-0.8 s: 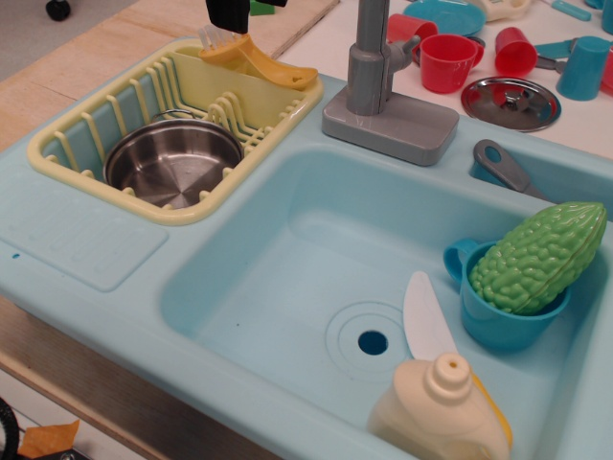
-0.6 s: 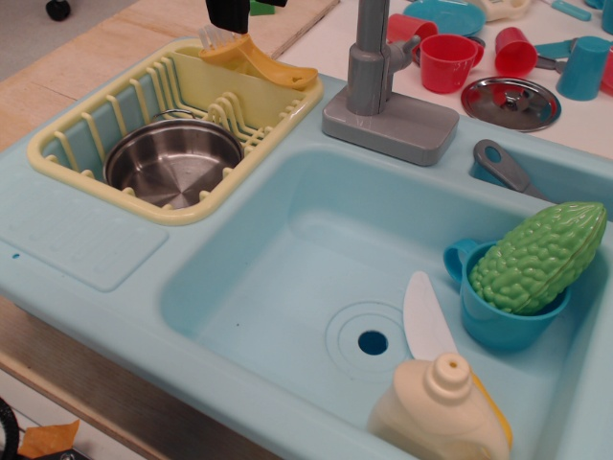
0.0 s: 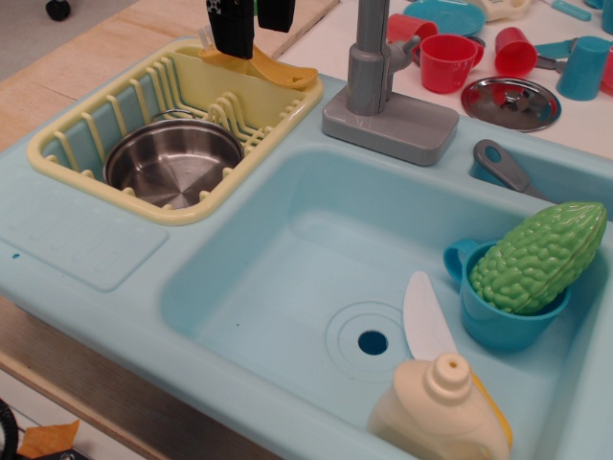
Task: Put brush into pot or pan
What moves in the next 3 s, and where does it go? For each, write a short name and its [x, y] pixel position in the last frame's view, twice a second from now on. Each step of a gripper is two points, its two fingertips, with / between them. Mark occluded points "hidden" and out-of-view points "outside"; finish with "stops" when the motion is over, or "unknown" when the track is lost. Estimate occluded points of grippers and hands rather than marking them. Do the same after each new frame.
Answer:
yellow dish brush: [254, 57] [254, 57] [254, 57] [247, 57] [244, 57] [238, 58] [224, 76]
black robot gripper: [238, 57]/[275, 30] [235, 65]/[271, 38] [234, 77]/[268, 53] [242, 71]/[262, 56] [242, 71]/[259, 57] [238, 73]/[254, 59] [225, 92]/[240, 76]

